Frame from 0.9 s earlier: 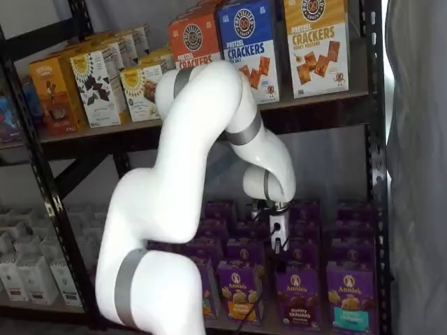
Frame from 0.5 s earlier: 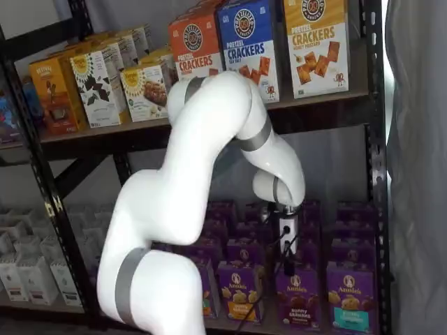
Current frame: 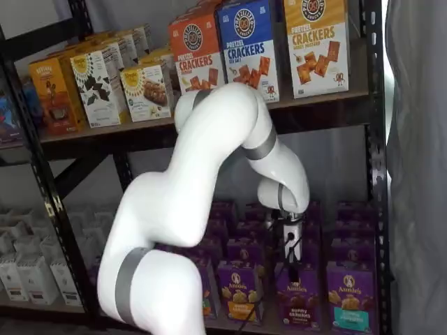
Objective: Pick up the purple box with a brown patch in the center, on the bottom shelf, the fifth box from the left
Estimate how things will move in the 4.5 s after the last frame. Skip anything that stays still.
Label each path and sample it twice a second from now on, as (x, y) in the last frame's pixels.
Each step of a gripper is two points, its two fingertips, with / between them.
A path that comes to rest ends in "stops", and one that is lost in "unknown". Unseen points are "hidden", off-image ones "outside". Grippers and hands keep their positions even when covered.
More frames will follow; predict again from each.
purple chocolate Bunny Grahams box: (298, 296) (298, 296) (298, 296) (298, 296) (298, 296) (298, 296) (298, 296) (296, 297) (291, 299) (286, 301)
gripper: (294, 278)/(296, 256) (294, 282)/(296, 261) (294, 289)/(296, 267) (294, 288)/(296, 270) (294, 287)/(295, 272) (294, 287)/(295, 274) (294, 286)/(294, 275) (293, 285)/(294, 278) (288, 288)/(289, 280) (277, 288)/(278, 280)

